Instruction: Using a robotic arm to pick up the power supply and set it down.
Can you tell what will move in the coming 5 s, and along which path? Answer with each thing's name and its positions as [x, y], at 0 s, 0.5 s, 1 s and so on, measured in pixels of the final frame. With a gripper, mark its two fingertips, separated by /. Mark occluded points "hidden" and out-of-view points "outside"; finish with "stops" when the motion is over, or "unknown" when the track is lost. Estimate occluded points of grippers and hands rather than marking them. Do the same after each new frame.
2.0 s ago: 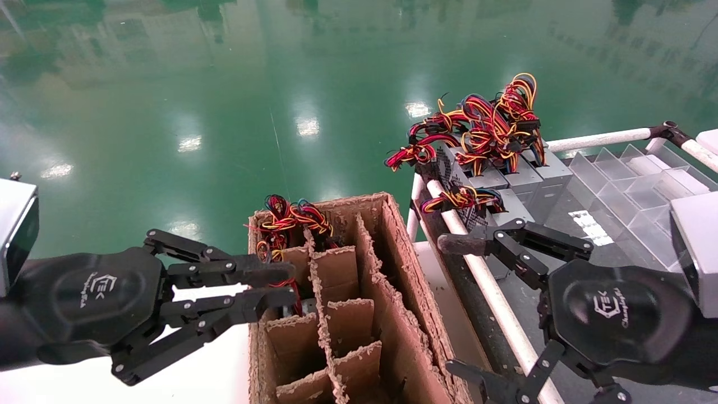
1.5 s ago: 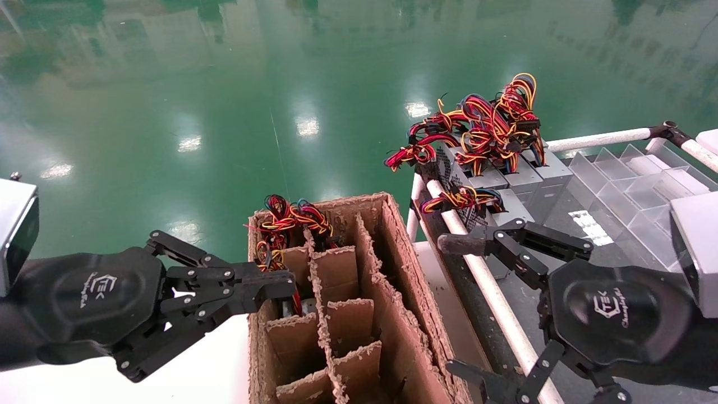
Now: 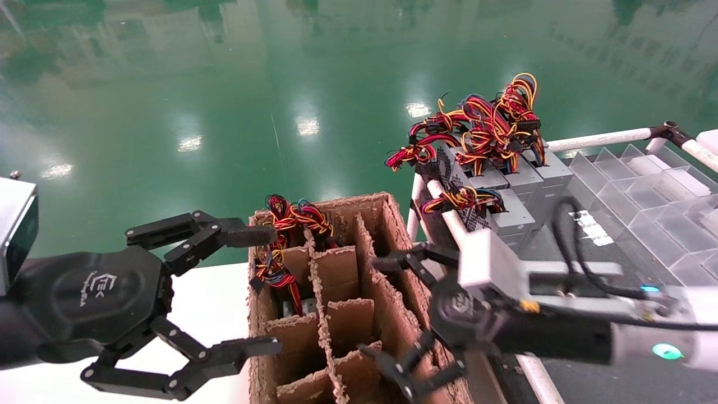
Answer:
grey power supply with coloured cables: [289, 303] [289, 303] [289, 303] [289, 303] [289, 303] [289, 303] [289, 303] [289, 303] [289, 302] [289, 297] [287, 282]
robot's left gripper: [225, 372]/[226, 285] [217, 385]/[219, 278] stops
robot's right gripper: [334, 349]/[350, 275] [280, 319]/[301, 263] [264, 307]/[287, 257] [230, 303]/[258, 257] [228, 299]/[257, 257] [227, 289]/[258, 249] [222, 287]/[247, 254] [226, 281]/[238, 265] [230, 276]/[234, 271] [224, 264]/[228, 259] [210, 242]/[213, 238]

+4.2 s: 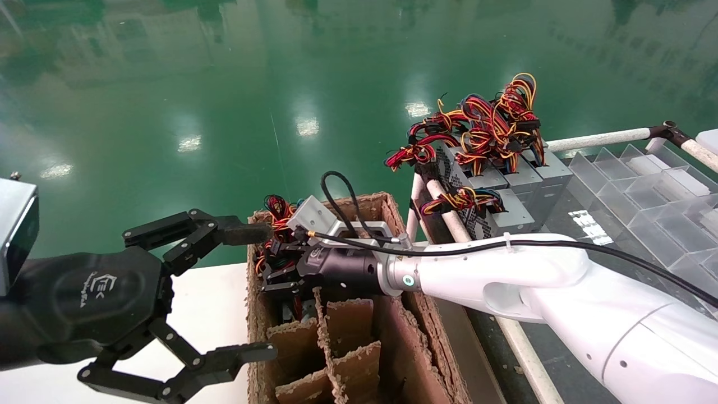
grey power supply with coloured cables: [289, 302] [288, 294] [286, 273] [294, 224] [350, 177] [465, 161] [580, 145] [599, 168] [553, 215] [542, 212] [539, 214]
robot's right gripper: [230, 272]/[234, 267] [217, 258]/[220, 254] [212, 222]/[215, 219] [231, 140]/[234, 137] outside outside outside [637, 61]/[640, 59] [553, 108]/[555, 106] [513, 110]/[516, 108] [509, 123]/[512, 120]

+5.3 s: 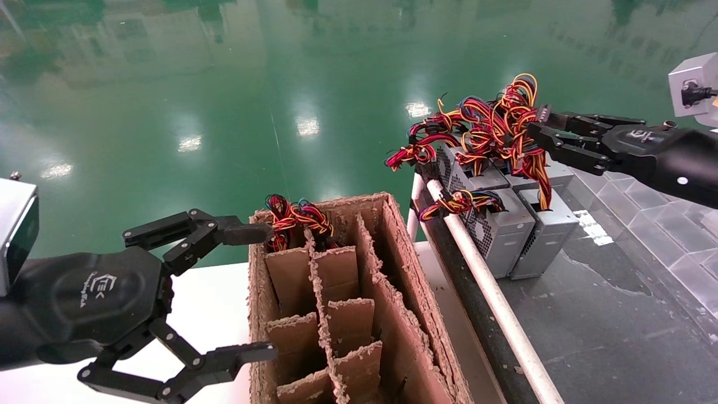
robot's right gripper: [512, 126]/[518, 121] [529, 100]/[548, 86] [535, 69]/[565, 46] [494, 110]/[520, 78] [459, 171]/[478, 124] [436, 260]/[448, 187] [423, 364]/[428, 261] [422, 381]/[427, 274] [423, 374]/[427, 269] stops

